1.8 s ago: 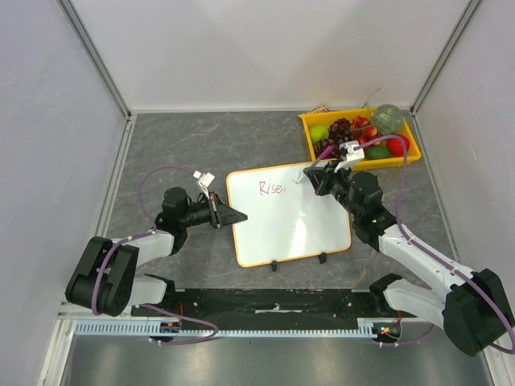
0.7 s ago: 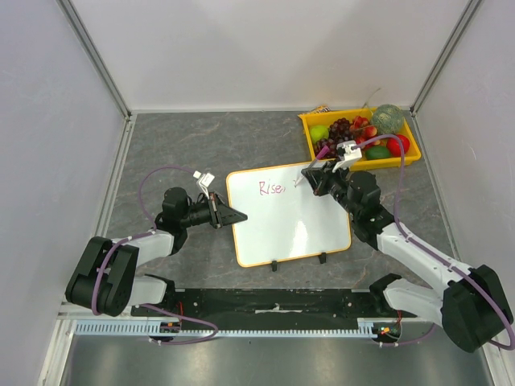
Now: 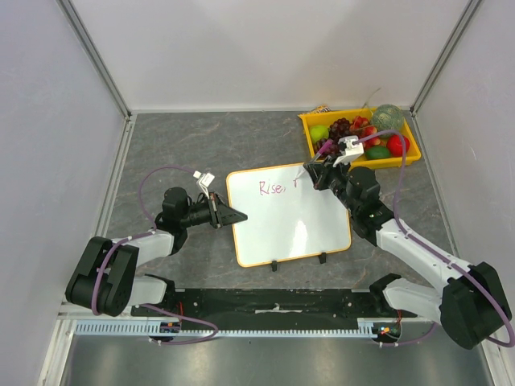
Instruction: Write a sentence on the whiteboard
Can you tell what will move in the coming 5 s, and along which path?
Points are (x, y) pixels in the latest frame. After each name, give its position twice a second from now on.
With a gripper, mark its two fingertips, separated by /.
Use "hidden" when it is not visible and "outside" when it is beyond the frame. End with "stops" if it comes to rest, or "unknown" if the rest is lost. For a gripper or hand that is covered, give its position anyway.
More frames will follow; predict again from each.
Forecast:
marker with magenta cap: (314, 160) (317, 161) (318, 163) (319, 165) (320, 166) (322, 164) (323, 159) (322, 159) (320, 162) (321, 166) (323, 166)
robot's right gripper: (308, 163)/(308, 163) (311, 164)/(311, 164) (315, 162)/(315, 162) (313, 169)/(313, 169) (313, 169)/(313, 169) (317, 167)/(317, 167) (317, 163)/(317, 163) (315, 163)/(315, 163) (312, 167)/(312, 167) (314, 171)/(314, 171) (317, 171)/(317, 171)

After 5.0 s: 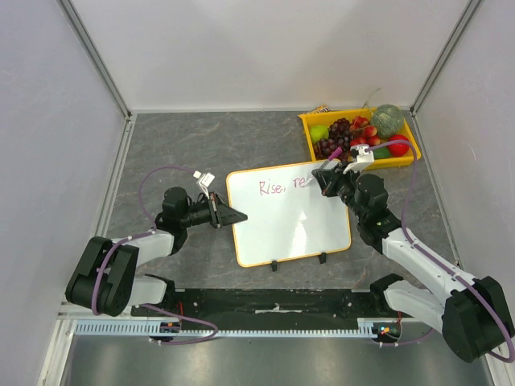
marker with magenta cap: (323, 166) (330, 164) (333, 160) stops
robot's right gripper: (316, 171)/(316, 171) (324, 168)/(324, 168) (328, 164)/(328, 164) stops

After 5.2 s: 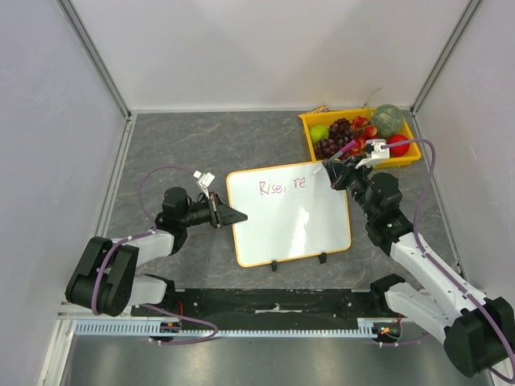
robot's right gripper: (327, 160)/(327, 160) (325, 161)/(325, 161) (325, 164)/(325, 164) (325, 166)/(325, 166) (323, 167)/(323, 167) (325, 163)/(325, 163) (324, 163)/(324, 163) (320, 165)/(320, 165) (320, 169)/(320, 169) (323, 167)/(323, 167) (323, 164)/(323, 164)

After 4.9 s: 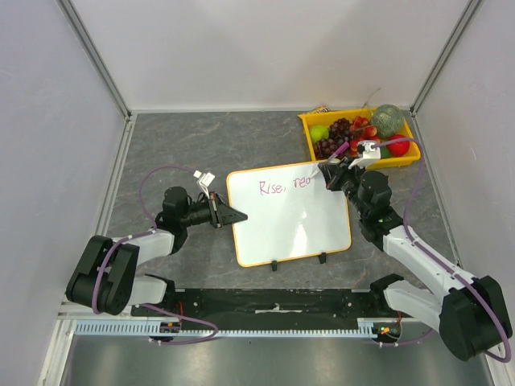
marker with magenta cap: (329, 161) (330, 162) (331, 164) (334, 164) (334, 162) (334, 161) (334, 163) (333, 166) (337, 166) (339, 160) (340, 155)
robot's right gripper: (323, 164)/(323, 164) (323, 164)/(323, 164) (324, 167)/(324, 167) (327, 167)/(327, 167) (330, 164)/(330, 164) (329, 163)/(329, 163) (326, 164)/(326, 164) (327, 170)/(327, 170) (331, 170)/(331, 170) (334, 161)/(334, 161) (334, 156)/(334, 156)

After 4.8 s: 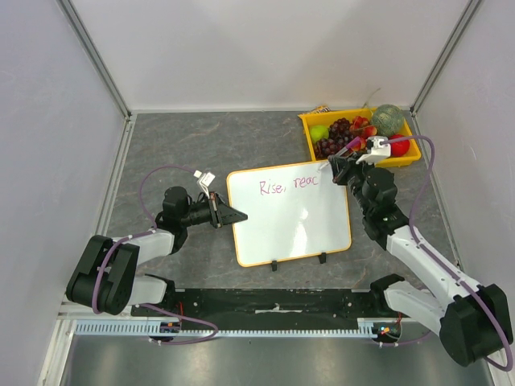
marker with magenta cap: (340, 154) (340, 156) (340, 159) (341, 165) (339, 164) (340, 160) (343, 158) (346, 160) (346, 164) stops
robot's right gripper: (333, 156)/(333, 156) (334, 155)/(334, 155) (335, 161)/(335, 161) (335, 169)/(335, 169) (334, 167)/(334, 167) (335, 163)/(335, 163) (338, 161)/(338, 161) (339, 163)/(339, 163) (339, 167)/(339, 167) (342, 166)/(342, 166) (338, 170)/(338, 170)

